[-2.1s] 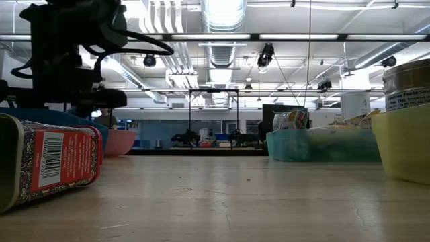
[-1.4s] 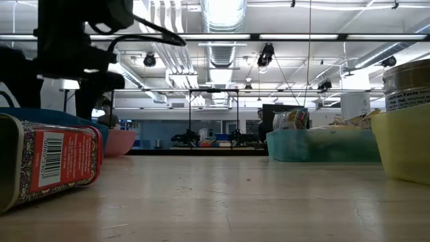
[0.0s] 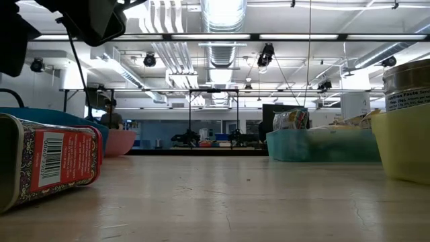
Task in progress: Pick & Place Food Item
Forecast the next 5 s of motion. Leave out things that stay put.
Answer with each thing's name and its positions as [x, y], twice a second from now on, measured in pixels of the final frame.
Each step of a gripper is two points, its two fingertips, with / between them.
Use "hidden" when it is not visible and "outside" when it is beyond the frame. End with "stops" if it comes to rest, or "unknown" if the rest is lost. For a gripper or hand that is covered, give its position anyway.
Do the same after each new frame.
red patterned tea tin: [35, 161] [35, 161] [35, 161] [35, 161] [35, 161] [35, 161] [38, 162] [46, 162] [29, 161] [32, 160] [42, 146]
robot's left gripper: [11, 74]/[95, 36] outside/[79, 78] [42, 111]/[116, 92] [31, 111]/[106, 93] [22, 114]/[114, 88] [13, 103]/[112, 75] outside/[78, 98] outside/[77, 148] outside/[7, 177] outside/[35, 180] outside/[33, 179]

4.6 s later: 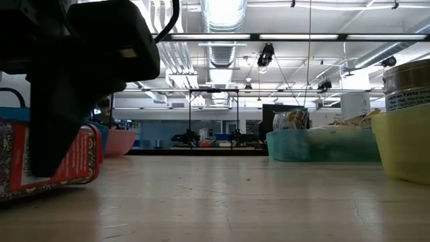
red patterned tea tin: [32, 160] [46, 141] hidden hidden hidden hidden hidden hidden hidden hidden hidden
robot's left gripper: outside/[39, 180] outside/[41, 171] outside outside outside outside outside outside outside outside outside

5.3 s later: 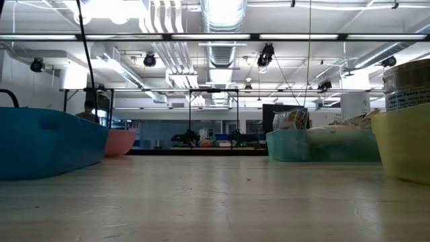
robot's left gripper: outside outside outside outside outside outside outside outside outside [115, 32]/outside [109, 44]/outside

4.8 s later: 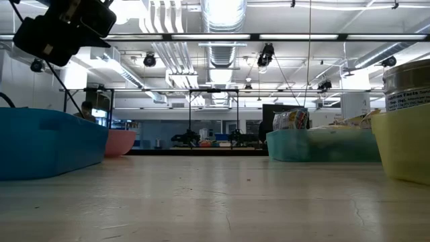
robot's left gripper: [108, 45]/outside [109, 44]/outside [109, 44]/outside [109, 44]/outside [108, 44]/outside [102, 46]/outside outside outside [137, 14]/outside [138, 38]/[119, 6] [136, 47]/[116, 16]

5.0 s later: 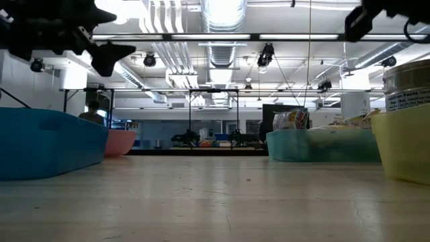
robot's left gripper: [136, 47]/[116, 16] [127, 65]/[103, 36] [125, 78]/[101, 55] [126, 68]/[100, 42] [118, 50]/[89, 24] [107, 42]/[76, 15] [108, 42]/[77, 16] [110, 63]/[80, 39] stops
robot's right gripper: outside [337, 13]/[336, 14] [337, 19]/[336, 20] [335, 23]/[334, 24] outside outside outside outside stops

